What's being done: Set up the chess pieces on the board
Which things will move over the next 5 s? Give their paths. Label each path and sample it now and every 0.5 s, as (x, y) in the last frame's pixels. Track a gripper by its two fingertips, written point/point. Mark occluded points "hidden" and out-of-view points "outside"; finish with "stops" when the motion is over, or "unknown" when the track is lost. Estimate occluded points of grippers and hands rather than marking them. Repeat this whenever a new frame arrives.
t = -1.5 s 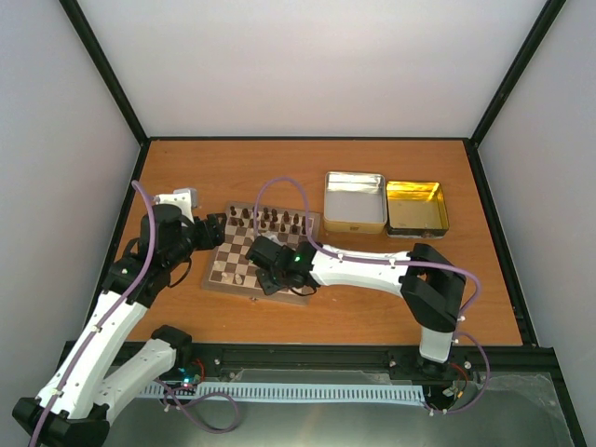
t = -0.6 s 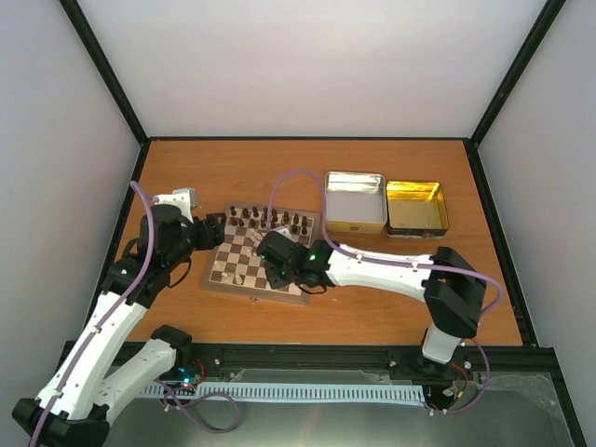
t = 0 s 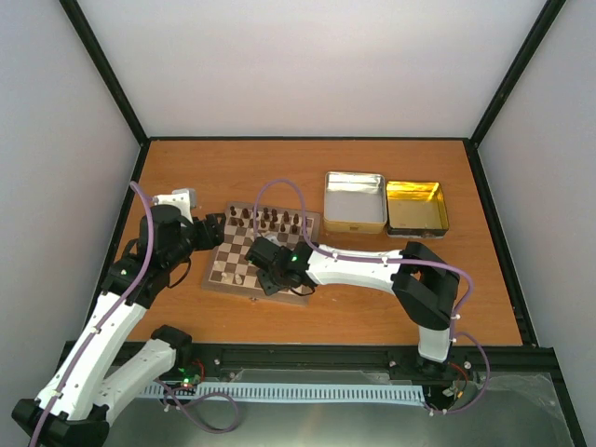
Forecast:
robot's left gripper: (199, 219)/(225, 216) (199, 220)/(225, 216) (199, 221)/(225, 217) (200, 221)/(225, 218) (199, 221)/(225, 217) (200, 222)/(226, 219) (202, 224)/(227, 221) (205, 224)/(230, 221) (232, 240)/(251, 236) (252, 242)/(265, 236) (257, 238)/(262, 236)
robot's right gripper: (267, 280)/(277, 275) (274, 280)/(277, 279) (279, 282)/(283, 280) (280, 286)/(288, 282) (290, 261)/(306, 258) (296, 270)/(309, 268) (291, 269)/(302, 267) (292, 264)/(297, 263) (284, 249)/(288, 249) (264, 255)/(267, 251) (262, 254)/(265, 250)

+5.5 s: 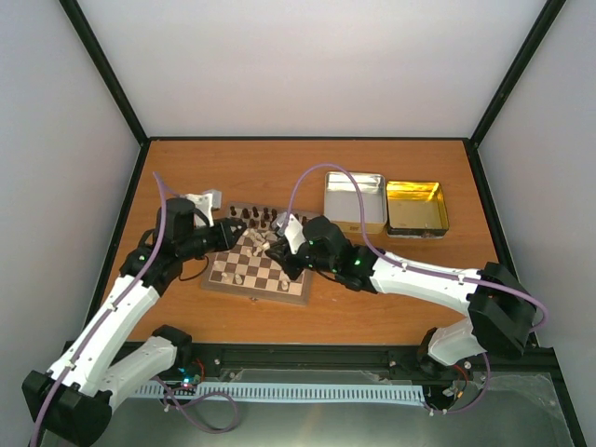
tall white chess piece: (266, 246) hidden hidden hidden hidden hidden hidden hidden hidden hidden (278, 239)
robot's left gripper: (243, 227)/(246, 226) (229, 245)/(232, 244) (228, 259)/(231, 258) (228, 261)/(232, 261) (228, 261)/(232, 260) (228, 261)/(233, 260) (228, 260)/(232, 259) (228, 260)/(233, 259) (228, 262)/(232, 261) (226, 259)/(235, 256) (234, 232)/(251, 229)
robot's right gripper: (267, 252)/(270, 248) (293, 245)/(298, 244) (298, 249)/(303, 248) (297, 249)/(302, 248) (297, 250)/(302, 248) (297, 250)/(302, 248) (297, 250)/(302, 248) (297, 250)/(301, 248) (297, 250)/(301, 249) (295, 251)/(300, 249) (278, 245)/(282, 244)

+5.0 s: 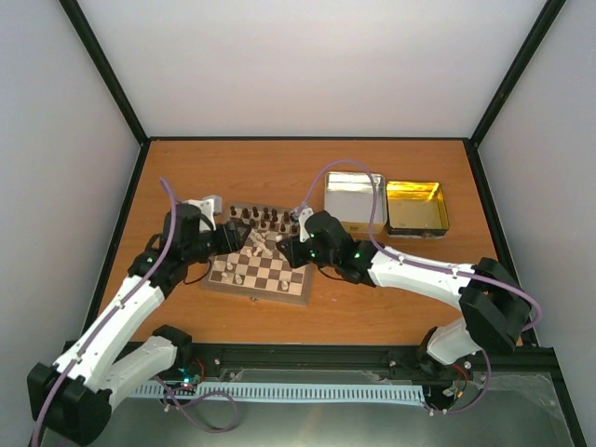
tall white chess piece: (278, 239) hidden hidden hidden (256, 227) (258, 223) (260, 230) hidden hidden hidden (268, 291)
robot's left gripper: (235, 232)/(251, 228) (249, 235)/(262, 232) (255, 232)/(261, 229) (259, 235)/(262, 233) (256, 218)/(258, 215) (259, 218)/(260, 214) (251, 227)/(256, 213) (188, 228)/(210, 219) (181, 232)/(207, 227) stops
robot's right gripper: (278, 245)/(282, 243) (257, 232)/(260, 231) (255, 242)/(258, 239) (254, 246)/(261, 239) (260, 233)/(270, 233) (262, 225)/(264, 228) (265, 230)/(267, 232) (264, 257)/(269, 256) (259, 283)/(264, 281) stops

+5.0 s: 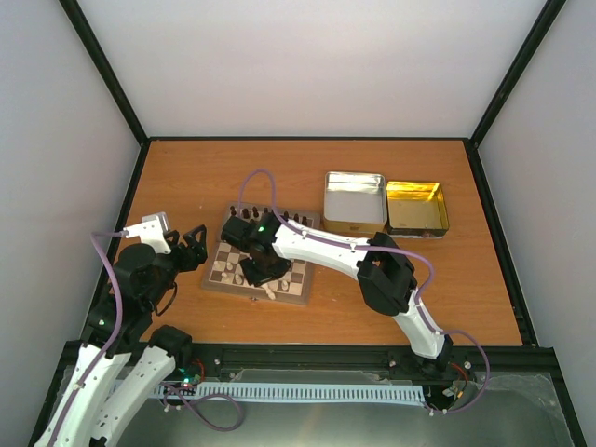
tall white chess piece: (268, 291) (270, 295) (271, 296) (266, 285) (258, 252) (257, 232) (257, 231) (254, 235) hidden hidden hidden
robot's left gripper: (178, 232)/(205, 227) (178, 232)/(204, 227) (177, 232)/(204, 226) (179, 232)/(206, 227) (216, 233)/(240, 238) (244, 236)/(252, 233) (250, 233)/(252, 232) (244, 234)/(248, 233) (243, 258)/(247, 257) (257, 273)/(262, 274) (256, 275)/(261, 275)
robot's right gripper: (258, 284)/(267, 280) (259, 287)/(271, 282) (263, 292)/(274, 287) (264, 284)/(269, 283) (257, 228)/(260, 231) (262, 221)/(264, 226) (259, 220)/(260, 225) (263, 218)/(277, 235) (325, 246)/(348, 257) (332, 250)/(356, 260) (330, 252)/(354, 262)

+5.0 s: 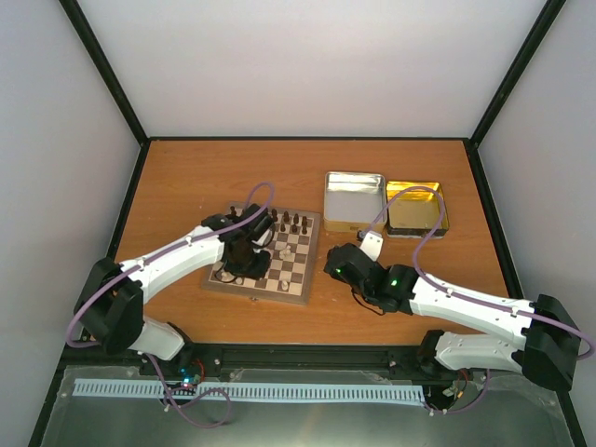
robot's left gripper: (256, 275)/(261, 275) (260, 278)/(264, 279) (255, 279)/(263, 281) (253, 269)/(266, 272) (220, 232)/(239, 234) (196, 236)/(219, 236) stops
robot's right gripper: (330, 252)/(354, 262) (328, 252)/(352, 262) (328, 252)/(352, 262) (325, 254)/(349, 262) (286, 248)/(306, 246) (281, 255)/(292, 253) (286, 254)/(295, 252) (289, 252)/(292, 251) (302, 259)/(306, 258) (291, 279)/(295, 278) (294, 287)/(298, 286)

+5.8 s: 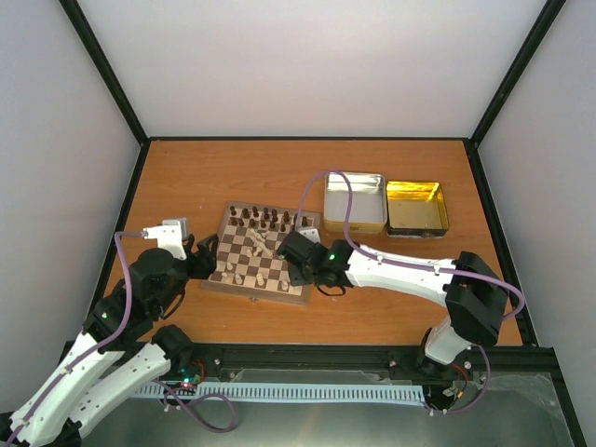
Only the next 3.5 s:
robot's right gripper: (295, 269)/(308, 267) (273, 247)/(283, 245) (294, 248)/(304, 250) (285, 246)/(293, 251) (286, 247)/(291, 250) (294, 241)/(296, 242) (300, 235)/(303, 235) (302, 234)/(305, 234)

